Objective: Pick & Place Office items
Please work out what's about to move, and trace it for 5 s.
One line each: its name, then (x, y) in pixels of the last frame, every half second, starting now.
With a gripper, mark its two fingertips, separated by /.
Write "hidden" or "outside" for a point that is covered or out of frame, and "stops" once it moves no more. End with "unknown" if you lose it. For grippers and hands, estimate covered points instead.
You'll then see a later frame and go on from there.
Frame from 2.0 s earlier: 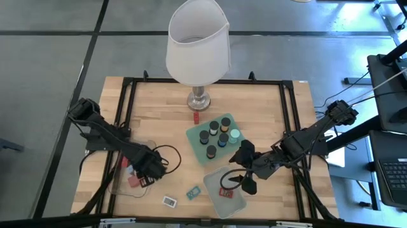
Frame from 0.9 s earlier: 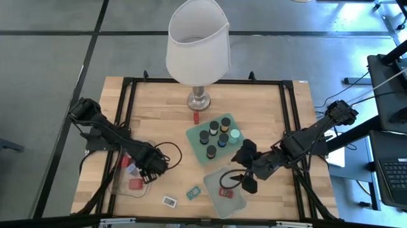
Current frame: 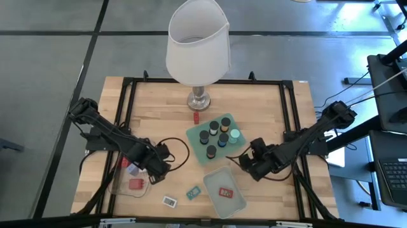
robot's left gripper: (154, 161)/(157, 167) (156, 160)/(158, 167) (156, 161)/(158, 167) (157, 159)/(159, 166) (165, 151)/(167, 157) (191, 165)/(190, 174) (203, 180)/(198, 192) (217, 185)/(214, 189) (223, 188)/(218, 194) (221, 192)/(219, 193) (220, 192)/(219, 193)
robot's right gripper: (243, 157)/(255, 152) (239, 156)/(250, 151) (241, 159)/(251, 153) (244, 159)/(248, 155) (243, 164)/(247, 160) (227, 173)/(229, 166) (221, 181)/(221, 173) (219, 189)/(218, 181) stops

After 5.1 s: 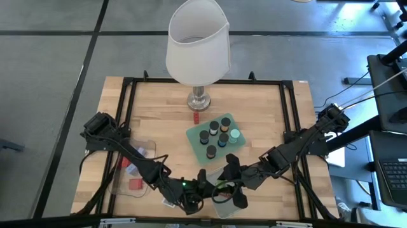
light green plug adapter: (222, 185) (223, 187) (222, 188) (221, 189) (218, 187) (208, 173) (202, 166) hidden hidden hidden hidden
robot's left gripper: (220, 191)/(219, 193) (219, 190)/(216, 196) (223, 182)/(220, 189) (222, 186)/(219, 191) (221, 188)/(219, 193) (217, 178)/(215, 183) (181, 157)/(182, 163) (143, 158)/(146, 164) (142, 163)/(144, 169) (142, 160)/(145, 166) (139, 161)/(144, 168)
robot's right gripper: (217, 191)/(217, 183) (219, 194)/(218, 186) (219, 194)/(217, 186) (219, 195)/(218, 187) (219, 198)/(217, 184) (233, 191)/(231, 176) (238, 188)/(236, 173) (236, 188)/(235, 173) (236, 187)/(234, 172) (236, 187)/(234, 172) (233, 183)/(232, 168)

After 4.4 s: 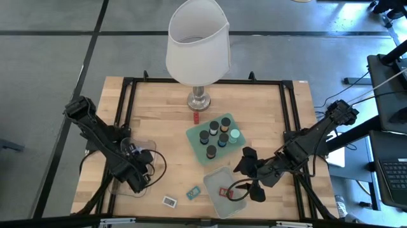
white pencil sharpener: (169, 201) (169, 201) (169, 201) (169, 201) (169, 201) (169, 201) hidden hidden (170, 202) (174, 202) (194, 186)
robot's left gripper: (142, 160)/(145, 166) (141, 160)/(145, 167) (146, 165)/(151, 173) (160, 170)/(163, 179) (161, 169)/(164, 178) (168, 185)/(168, 195) (171, 204)/(168, 216) (171, 196)/(167, 208) (169, 193)/(165, 204) (172, 194)/(170, 200) (190, 182)/(189, 188)
robot's right gripper: (236, 187)/(234, 172) (234, 184)/(233, 169) (220, 173)/(221, 158) (207, 195)/(204, 180) (197, 194)/(193, 180) (206, 194)/(202, 180) (212, 195)/(208, 181) (214, 195)/(210, 181) (214, 195)/(211, 181) (215, 195)/(211, 180) (219, 196)/(217, 180)

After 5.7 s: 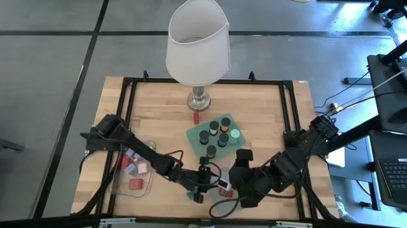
robot's left gripper: (220, 179)/(219, 186) (218, 184)/(217, 191) (217, 180)/(216, 187) (217, 179)/(216, 187) (218, 179)/(217, 189) (208, 195)/(204, 206) (198, 184)/(199, 195) (198, 180)/(201, 190) (195, 184)/(197, 195) (195, 191)/(196, 202) (192, 192)/(194, 204)
robot's right gripper: (232, 186)/(231, 170) (231, 185)/(230, 168) (230, 183)/(230, 167) (230, 183)/(230, 167) (230, 183)/(230, 167) (230, 183)/(230, 167) (229, 182)/(229, 166) stops

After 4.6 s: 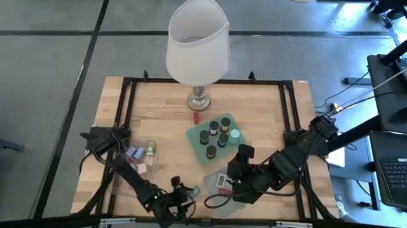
teal pencil sharpener: (193, 193) (193, 193) (193, 193) (194, 194) (199, 191) (212, 182) (218, 182) (217, 183) (216, 185) (214, 186) (214, 187)
robot's left gripper: (194, 191)/(196, 201) (192, 192)/(194, 205) (193, 187)/(196, 199) (192, 190)/(195, 199) (196, 193)/(198, 200) (215, 177)/(217, 184) (220, 180)/(221, 186) (220, 180)/(221, 187) (221, 180)/(222, 189) (223, 183)/(224, 194) (220, 178)/(222, 190)

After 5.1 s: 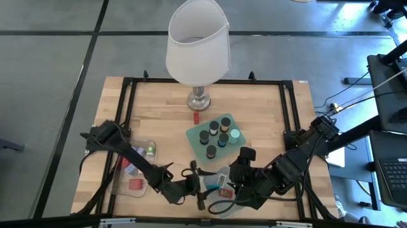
robot's left gripper: (217, 175)/(220, 187) (196, 157)/(200, 167) (178, 141)/(183, 149) (171, 128)/(175, 135) (173, 120)/(176, 126) (173, 118)/(177, 124) (180, 114)/(184, 124) (179, 105)/(187, 112) (186, 107)/(193, 113) stops
robot's right gripper: (228, 183)/(230, 166) (229, 184)/(231, 168) (229, 184)/(231, 168) (229, 183)/(229, 167) (225, 169)/(225, 154) (224, 166)/(225, 150) (224, 165)/(224, 150) (230, 139)/(234, 125) (246, 122)/(252, 109) (247, 129)/(252, 116) (248, 131)/(252, 120)

